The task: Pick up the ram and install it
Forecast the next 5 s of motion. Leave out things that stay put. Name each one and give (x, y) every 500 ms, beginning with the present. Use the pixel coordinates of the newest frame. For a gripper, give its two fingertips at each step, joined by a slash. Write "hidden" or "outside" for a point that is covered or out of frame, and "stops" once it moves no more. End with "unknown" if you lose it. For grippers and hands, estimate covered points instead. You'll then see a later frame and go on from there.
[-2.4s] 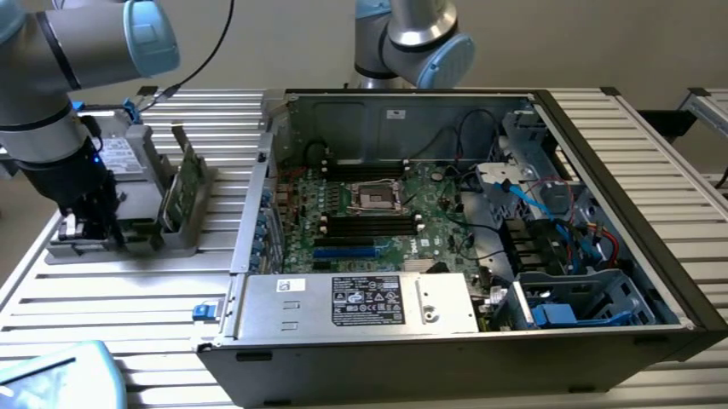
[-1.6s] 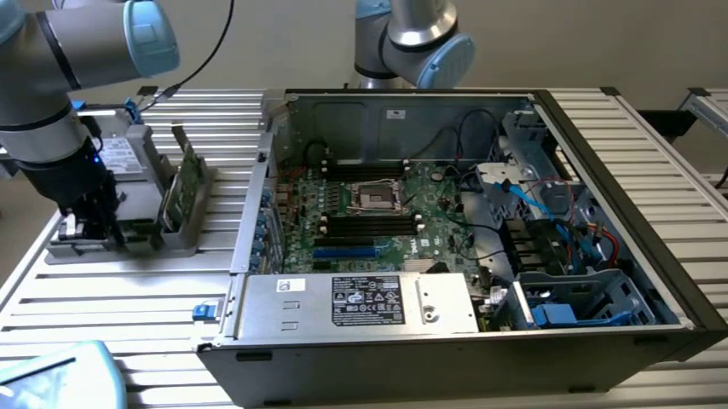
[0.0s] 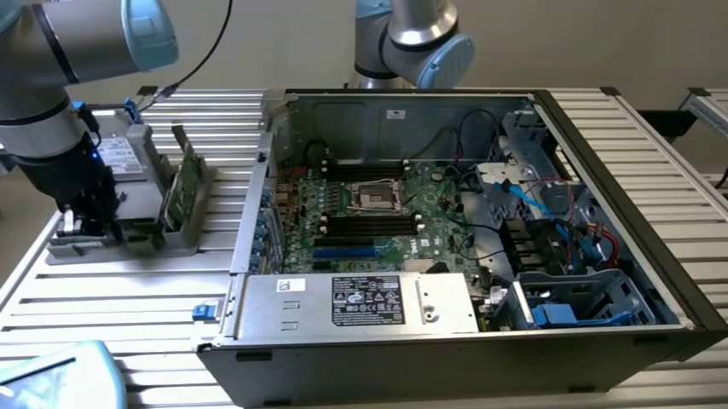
green RAM stick: (98, 242) (98, 240) (98, 236) (97, 234) (96, 232) (94, 228) (89, 222) (83, 214) (76, 203) (69, 192) (64, 181)
gripper: (112, 238)/(111, 240) (113, 235)/(112, 237) (113, 232)/(112, 234) (112, 230)/(112, 232) (110, 227)/(109, 229) (108, 224)/(107, 226) (104, 219)/(103, 221) (98, 212)/(97, 214) (91, 201)/(90, 203) (84, 189)/(83, 191) (80, 176)/(79, 178)

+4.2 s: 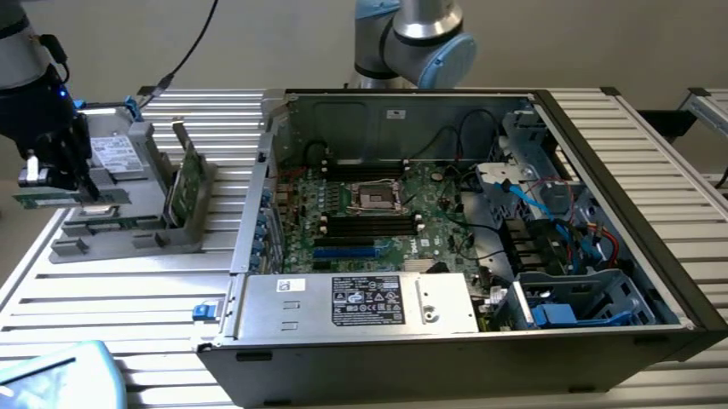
green RAM stick: (73, 199) (67, 187) (61, 176) (60, 163) (61, 156) (64, 148) (70, 139) (80, 128) (90, 117) (102, 109) (117, 106)
gripper: (88, 196)/(87, 198) (82, 184)/(81, 186) (79, 171)/(78, 173) (79, 159)/(78, 161) (81, 152)/(80, 154) (82, 146)/(81, 149) (86, 135)/(85, 137) (96, 122)/(95, 124) (111, 113)/(110, 115) (123, 105)/(123, 107) (137, 100)/(137, 102)

